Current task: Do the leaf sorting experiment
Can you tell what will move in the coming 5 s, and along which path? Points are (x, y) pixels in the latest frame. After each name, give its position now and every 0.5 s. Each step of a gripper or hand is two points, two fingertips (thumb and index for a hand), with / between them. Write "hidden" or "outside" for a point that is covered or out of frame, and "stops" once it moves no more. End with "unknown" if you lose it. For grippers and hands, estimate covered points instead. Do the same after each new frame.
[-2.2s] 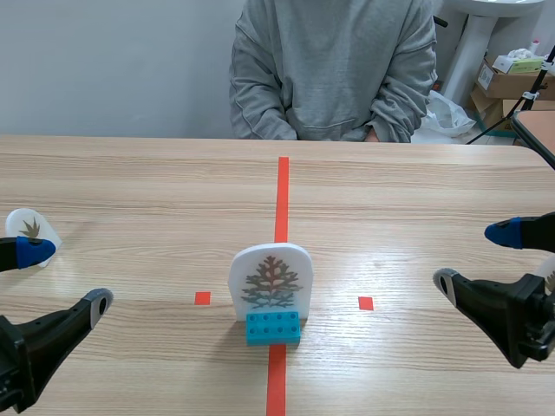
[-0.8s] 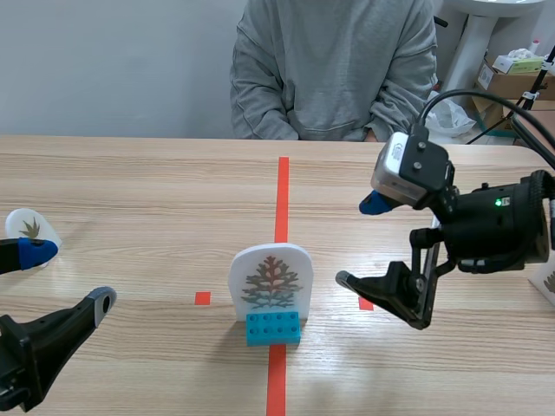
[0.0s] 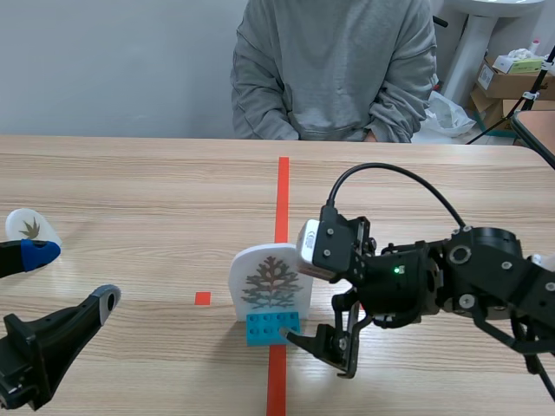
large white leaf card with teal brick: (271, 292) (271, 292) (268, 292) (265, 294) (301, 255) (405, 219) (500, 223) (538, 259) (533, 281) (533, 281) (529, 277)
robot's right gripper: (274, 324)/(291, 258) (256, 316)/(271, 265) (263, 293)/(265, 286) (261, 292)/(262, 286) (293, 249)/(296, 245) (406, 212)/(410, 210) (503, 224)/(508, 223) outside (532, 275)/outside (520, 271)/outside (507, 233)/outside

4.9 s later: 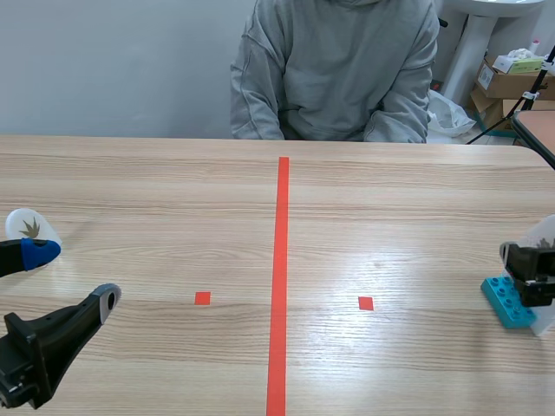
large white leaf card with teal brick: (533, 281) (512, 263) stops
small white oak leaf card: hidden hidden hidden hidden hidden hidden (296, 146) (279, 216) (279, 258) stops
human hand: outside outside outside outside outside outside (307, 138)/(285, 156) (297, 210)/(262, 220) (300, 252)/(261, 260) (294, 204)/(263, 206) (284, 127)/(269, 121)
robot's right gripper: (511, 243)/outside (471, 203)/(514, 184) (451, 192)/(493, 159) (385, 260)/(415, 219) (418, 269)/(453, 234) (452, 263)/(470, 253) (450, 266)/(472, 253) (439, 279)/(480, 255) (439, 275)/(480, 251) stops

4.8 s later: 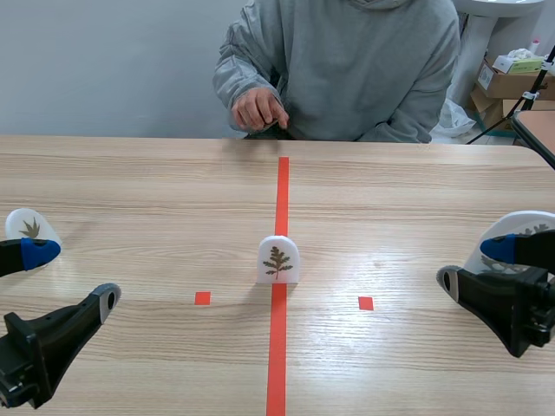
robot's right gripper: (438, 269)/(480, 245) (438, 272)/(480, 247) (438, 272)/(480, 247) (438, 274)/(480, 248) (439, 263)/(481, 233) (401, 238)/(439, 196) (357, 253)/(383, 204) (312, 254)/(331, 201) (274, 273)/(288, 219) (262, 286)/(275, 244) (264, 277)/(273, 251)

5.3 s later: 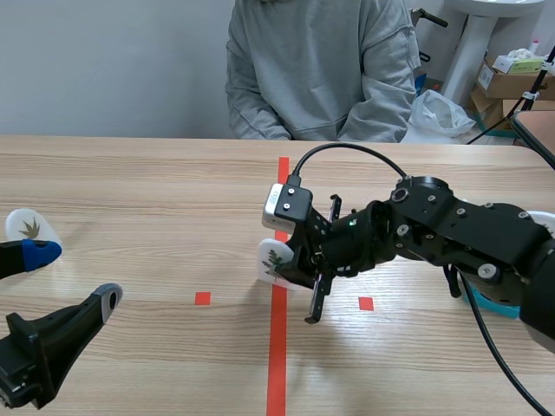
large white leaf card with teal brick: (512, 263) (512, 263) (518, 263) (528, 262) stops
small white oak leaf card: (277, 263) (283, 246) (323, 215) (377, 215) (396, 232) (401, 242) stops
robot's right gripper: (269, 264)/(271, 258) (270, 259)/(271, 256) (320, 200)/(322, 198) (386, 212)/(389, 211) (401, 233)/(404, 232) (383, 238)/(420, 227) (369, 234)/(423, 217) (366, 189)/(423, 162) (395, 227)/(445, 172) (402, 286)/(450, 231) (404, 293)/(452, 237)

